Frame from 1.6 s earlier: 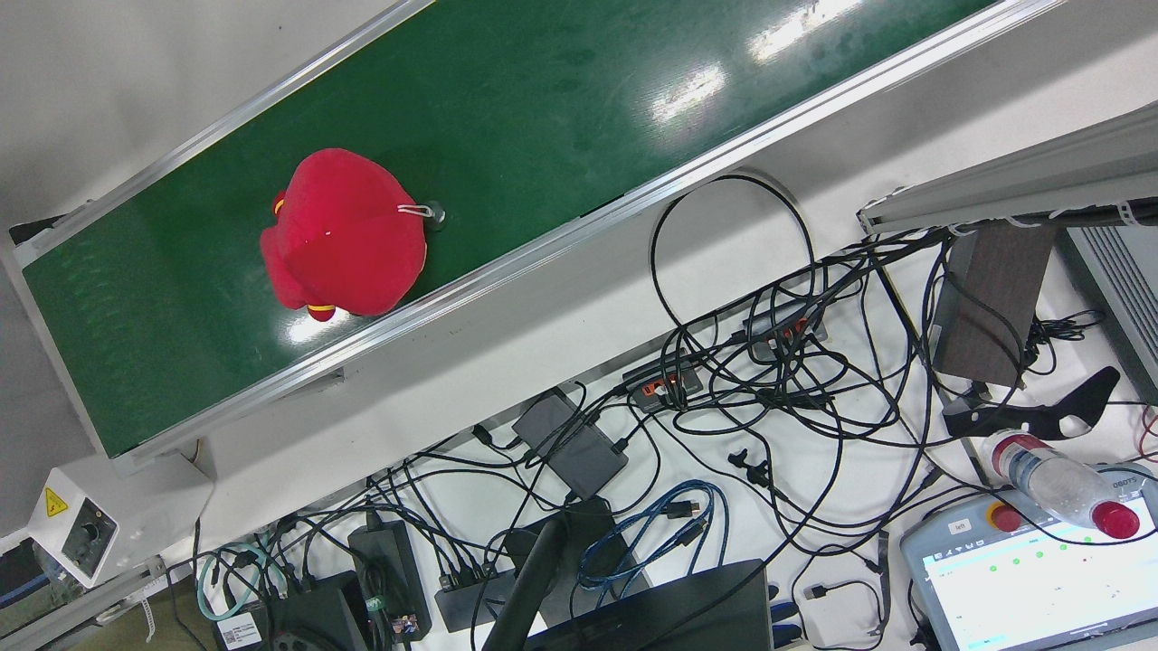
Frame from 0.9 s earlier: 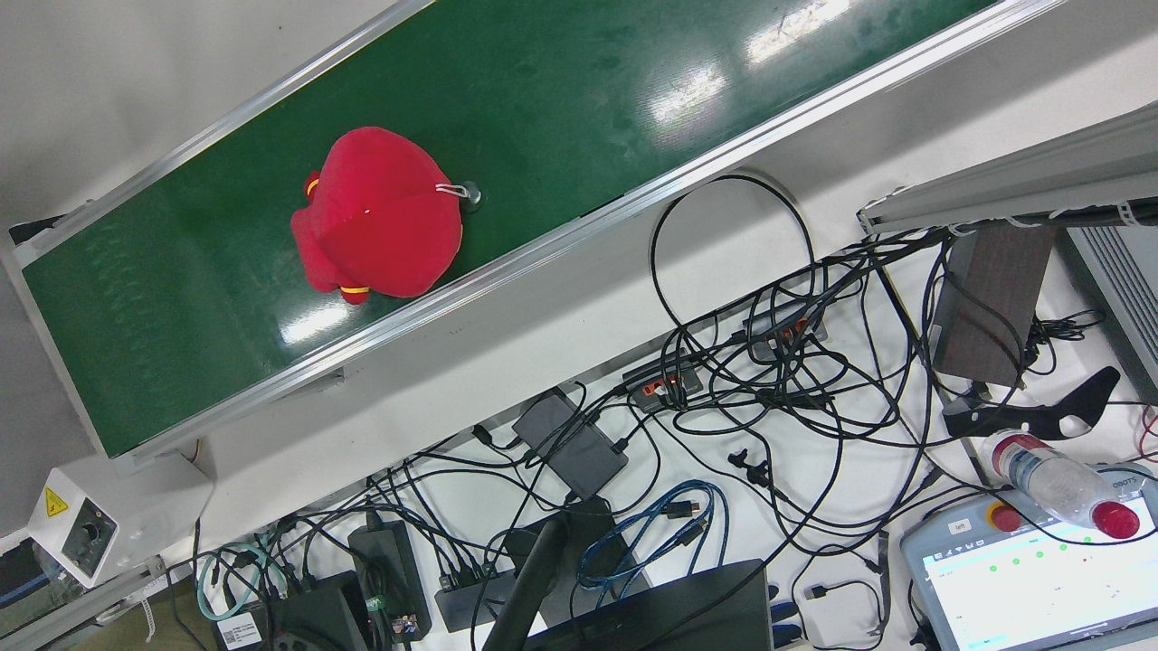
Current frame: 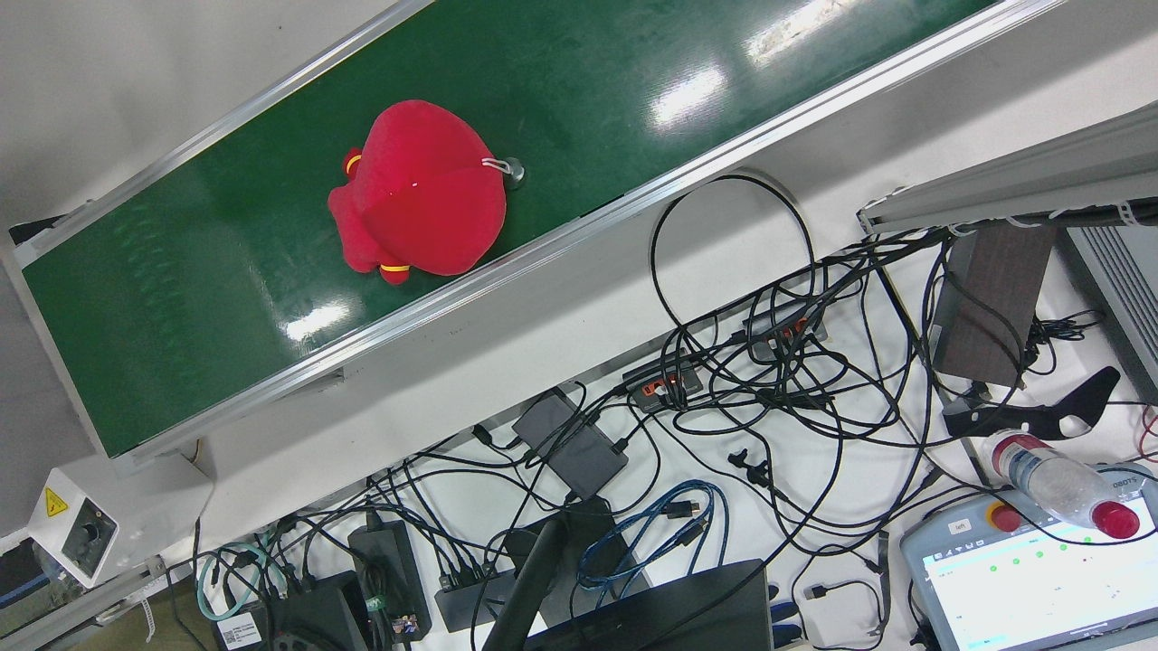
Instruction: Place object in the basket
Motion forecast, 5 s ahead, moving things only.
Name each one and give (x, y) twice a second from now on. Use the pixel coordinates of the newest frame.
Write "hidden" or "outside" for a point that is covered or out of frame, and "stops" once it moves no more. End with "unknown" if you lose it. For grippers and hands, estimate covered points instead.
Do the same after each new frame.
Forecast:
red plush toy: (422, 190) (447, 175) (473, 160) (498, 145) (524, 131) (552, 115) (580, 100) (609, 84) (637, 69) (666, 53) (696, 37)

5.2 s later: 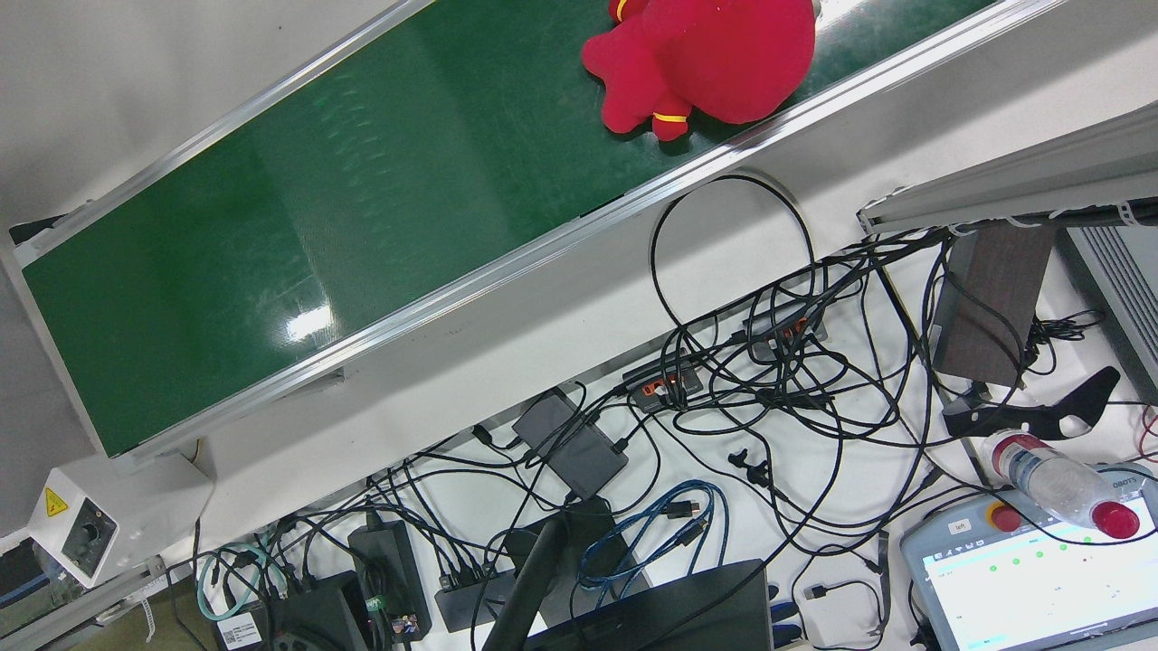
red plush toy: (707, 31) (742, 12) (774, 5) (805, 2) (837, 0) (872, 0) (907, 0) hidden hidden hidden hidden

